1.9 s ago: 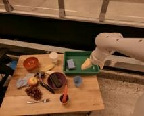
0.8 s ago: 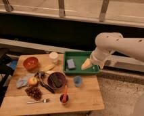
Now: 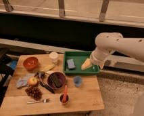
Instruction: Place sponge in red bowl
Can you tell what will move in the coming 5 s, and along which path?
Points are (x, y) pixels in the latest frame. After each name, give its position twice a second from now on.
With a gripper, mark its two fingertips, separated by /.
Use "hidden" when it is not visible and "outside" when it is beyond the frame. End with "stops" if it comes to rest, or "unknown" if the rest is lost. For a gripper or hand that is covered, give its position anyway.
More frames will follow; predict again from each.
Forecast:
robot's right gripper: (84, 68)/(100, 68) (85, 66)/(101, 64) (77, 59)/(92, 56) (77, 58)/(92, 55) (74, 63)/(88, 61) (73, 64)/(86, 64) (71, 63)/(84, 63) (69, 61)/(81, 61) (69, 62)/(81, 62) (69, 62)/(80, 62) (68, 63)/(80, 63)

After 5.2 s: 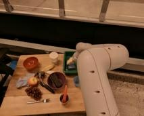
blue sponge: (71, 64) (72, 64) (71, 62) (69, 54) (63, 54) (57, 55) (50, 55) (40, 55) (33, 57) (28, 57) (25, 57)
robot's right gripper: (69, 63)/(80, 64) (71, 64)/(75, 64) (73, 61)/(73, 61) (71, 54)/(72, 54) (60, 52)/(61, 52) (55, 53)/(56, 52) (54, 53)/(55, 53) (43, 54)/(44, 54) (33, 57)/(34, 57) (28, 57)/(33, 56) (24, 57)/(34, 55)

